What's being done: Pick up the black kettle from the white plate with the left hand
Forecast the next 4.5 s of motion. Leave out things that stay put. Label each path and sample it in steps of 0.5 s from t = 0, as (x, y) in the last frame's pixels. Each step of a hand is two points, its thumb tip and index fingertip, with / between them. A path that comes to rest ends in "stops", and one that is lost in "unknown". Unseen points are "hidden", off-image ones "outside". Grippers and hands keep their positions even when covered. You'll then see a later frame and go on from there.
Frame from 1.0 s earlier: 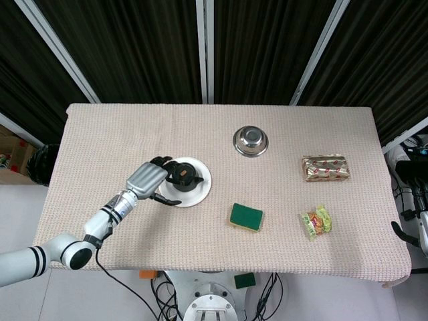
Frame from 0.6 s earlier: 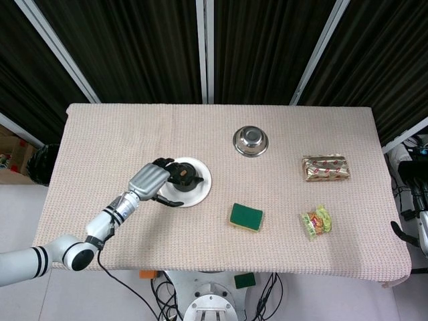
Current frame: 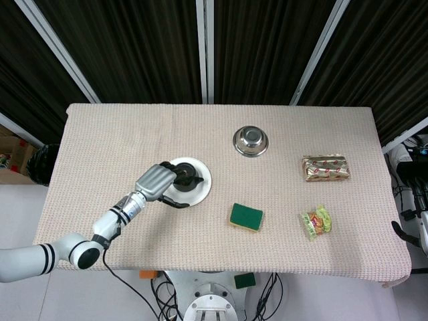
black kettle: (185, 177) (185, 177) (185, 180) (183, 187) (181, 192) (181, 191) (181, 190) (181, 188) (177, 181) (175, 175)
left robot hand: (189, 205)/(185, 180) (192, 207)/(184, 181) (191, 208)/(181, 183) (189, 206)/(183, 184) (189, 199)/(183, 180) (187, 197)/(182, 178) (184, 194)/(182, 177) (183, 193)/(182, 176) (184, 188)/(182, 174) (187, 183)/(183, 172)

